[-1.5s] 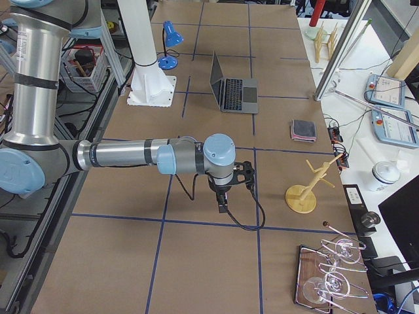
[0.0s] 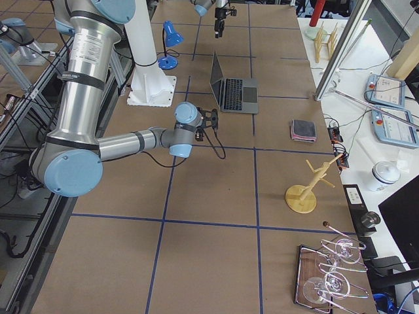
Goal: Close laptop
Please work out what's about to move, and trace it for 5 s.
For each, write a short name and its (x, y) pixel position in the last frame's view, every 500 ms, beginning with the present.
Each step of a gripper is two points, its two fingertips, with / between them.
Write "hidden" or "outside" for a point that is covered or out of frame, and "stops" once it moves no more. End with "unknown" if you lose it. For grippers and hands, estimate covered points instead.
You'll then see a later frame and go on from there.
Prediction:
robot's left gripper: (220, 41)/(216, 42) (213, 52)/(209, 52) (208, 64)/(206, 64) (209, 67)/(209, 67) (210, 67)/(210, 67) (209, 66)/(209, 66) (212, 65)/(212, 65) (219, 61)/(219, 61) (224, 60)/(224, 60) (228, 61)/(228, 61) (233, 64)/(233, 64)
robot's right gripper: (202, 118)/(202, 135) (191, 102)/(191, 118) (192, 89)/(191, 97) (195, 84)/(195, 84) (199, 82)/(199, 83) (206, 81)/(206, 81) (211, 82)/(211, 82) (217, 84)/(217, 84) (221, 84)/(221, 84) (226, 85)/(226, 85) (234, 85)/(234, 85)

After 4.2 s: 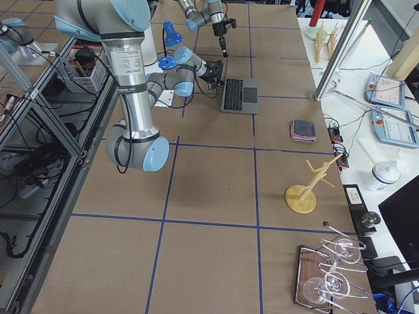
robot's left gripper: (225, 60)/(225, 60) (229, 62)/(229, 62) (234, 65)/(234, 65) (238, 70)/(238, 70) (243, 80)/(243, 80) (245, 79)/(246, 80) (242, 64)/(244, 67) (238, 43)/(237, 50) (240, 16)/(237, 23) outside/(234, 3) outside/(228, 1)
robot's right gripper: (222, 84)/(222, 84) (229, 84)/(229, 84) (237, 87)/(237, 88) (244, 96)/(244, 96) (245, 104)/(245, 104) (245, 100)/(244, 104) (244, 99)/(240, 109) (238, 108)/(238, 120) (235, 137)/(239, 152) (226, 169)/(231, 189) (217, 185)/(220, 206)

